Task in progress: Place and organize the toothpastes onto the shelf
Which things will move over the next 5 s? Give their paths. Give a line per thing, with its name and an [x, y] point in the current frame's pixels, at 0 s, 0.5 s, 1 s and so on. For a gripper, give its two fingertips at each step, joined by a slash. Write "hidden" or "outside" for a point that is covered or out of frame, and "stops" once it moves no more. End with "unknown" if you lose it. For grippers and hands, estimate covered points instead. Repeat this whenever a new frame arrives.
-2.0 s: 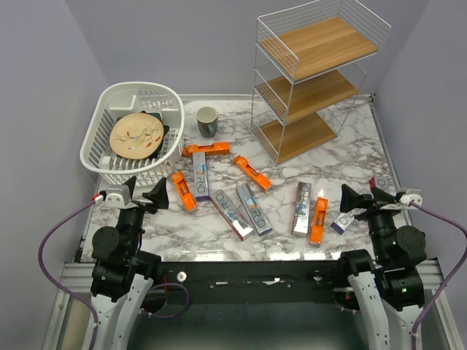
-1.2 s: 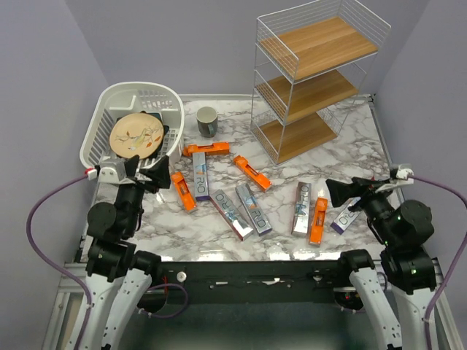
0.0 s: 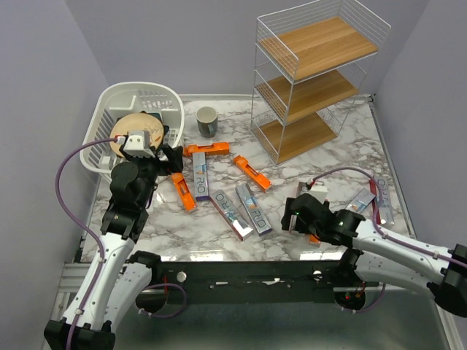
red and silver toothpaste box: [301, 209] [303, 209] [306, 210] [307, 210] [301, 204] [282, 193] [263, 186] [258, 183] [255, 183] [253, 183] [245, 178]
robot's left gripper: [154, 146]/[181, 146] [154, 145]/[181, 145] [155, 145]/[181, 145] [156, 145]/[182, 146] [163, 146]/[189, 148] [192, 150]/[213, 158] [233, 176]/[248, 177] [243, 180]/[258, 174] [249, 177]/[261, 171] [252, 174]/[259, 170] [245, 170]/[250, 167]
robot's right gripper: [284, 220]/[307, 222] [281, 218]/[305, 222] [285, 223]/[308, 228] [290, 224]/[310, 229] [290, 222]/[300, 223] [278, 213]/[288, 211] [267, 212]/[276, 207] [261, 209]/[269, 205] [258, 210]/[265, 205] [251, 211]/[266, 202] [253, 206]/[266, 198]

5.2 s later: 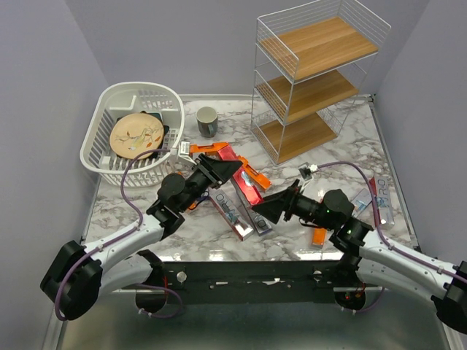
red and silver toothpaste box: [240, 175] [239, 174] [239, 174] [240, 176] [249, 178] [279, 179] [301, 171] [301, 149] [283, 147] [278, 149] [277, 149]
robot's left gripper: [237, 163]/[241, 160] [236, 160]/[239, 157] [238, 160]/[240, 157] [240, 161]/[242, 159] [226, 163]/[237, 160] [177, 142]/[203, 140] [168, 139]/[196, 140] [154, 136]/[183, 137] stops
robot's right gripper: [253, 205]/[262, 199] [252, 204]/[254, 199] [251, 203]/[251, 198] [251, 202]/[251, 198] [259, 204]/[263, 199] [284, 198]/[294, 196] [300, 187]/[313, 188] [298, 163]/[311, 162] [282, 160]/[292, 158] [278, 161]/[293, 159] [285, 165]/[298, 169]

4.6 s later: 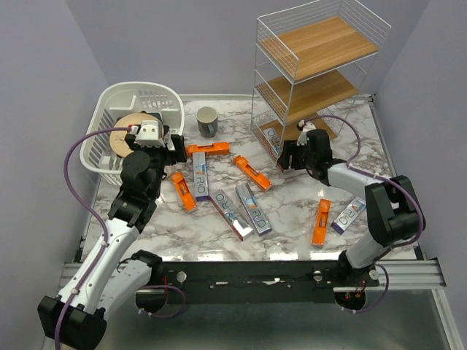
red and silver toothpaste box: [277, 149] [277, 149] [277, 149] [275, 144] [272, 139] stops
robot's right gripper: [278, 161]/[293, 159] [286, 167]/[298, 173] [289, 167]/[294, 175] [285, 155]/[290, 163] [284, 147]/[289, 154] [286, 144]/[292, 151] [284, 154]/[289, 161] [281, 149]/[287, 156] [287, 151]/[297, 159] [276, 190]/[293, 190] [245, 234]/[262, 221]

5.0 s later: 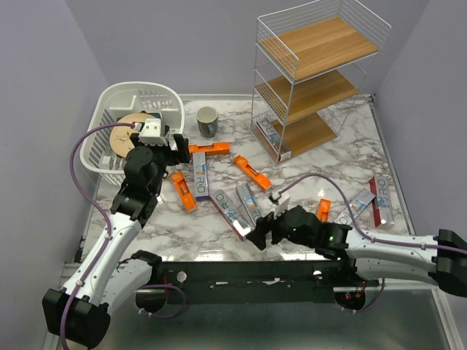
red and silver toothpaste box: [231, 214] [231, 214] [231, 215] [236, 213] [270, 199] [310, 177] [309, 155] [301, 146] [299, 147] stops
robot's right gripper: [247, 233]/[264, 220] [227, 232]/[247, 218] [230, 234]/[244, 224] [239, 233]/[249, 225] [266, 224]/[278, 219] [309, 191]/[322, 192] [303, 168]/[315, 167] [297, 157]/[308, 156] [297, 157]/[312, 158] [301, 155]/[317, 165] [304, 157]/[310, 172]

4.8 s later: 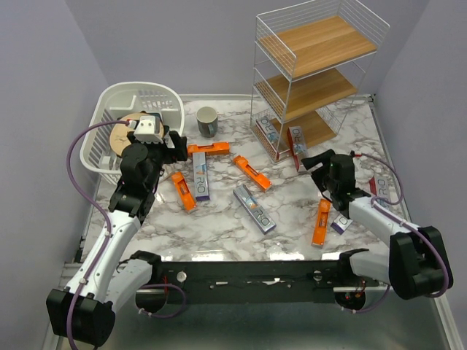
red and silver toothpaste box: [298, 149] [297, 145] [295, 141] [292, 136] [292, 134] stops
robot's left gripper: [158, 136]/[184, 136] [158, 136]/[184, 136] [158, 136]/[185, 137] [159, 136]/[185, 137] [159, 136]/[185, 137] [159, 136]/[185, 137] [159, 136]/[185, 136] [158, 135]/[184, 135] [165, 135]/[191, 137] [168, 135]/[194, 139] [169, 136]/[195, 139]
robot's right gripper: [304, 160]/[313, 174] [302, 160]/[306, 173] [305, 153]/[309, 164] [303, 142]/[307, 151] [300, 143]/[304, 152] [300, 138]/[304, 146] [305, 135]/[314, 147] [333, 148]/[352, 163] [371, 173]/[388, 192] [379, 175]/[398, 192] [371, 175]/[388, 186]

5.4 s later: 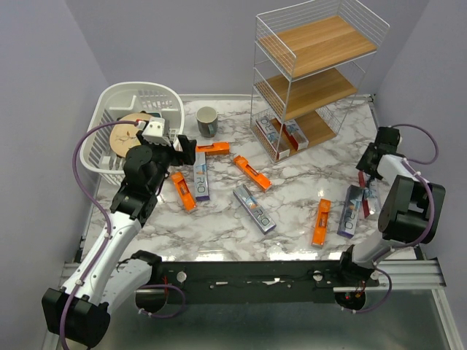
red and silver toothpaste box: [369, 193] [358, 178] [357, 177] [356, 176] [349, 170] [338, 161] [338, 161] [337, 159] [338, 155] [338, 151] [323, 139]
robot's right gripper: [361, 169]/[372, 175] [330, 155]/[343, 158] [369, 164]/[383, 179] [373, 179]/[383, 200] [361, 169]/[370, 187] [336, 166]/[350, 177] [345, 169]/[363, 179] [333, 173]/[350, 177] [334, 176]/[345, 178] [336, 164]/[347, 164] [325, 152]/[335, 151]

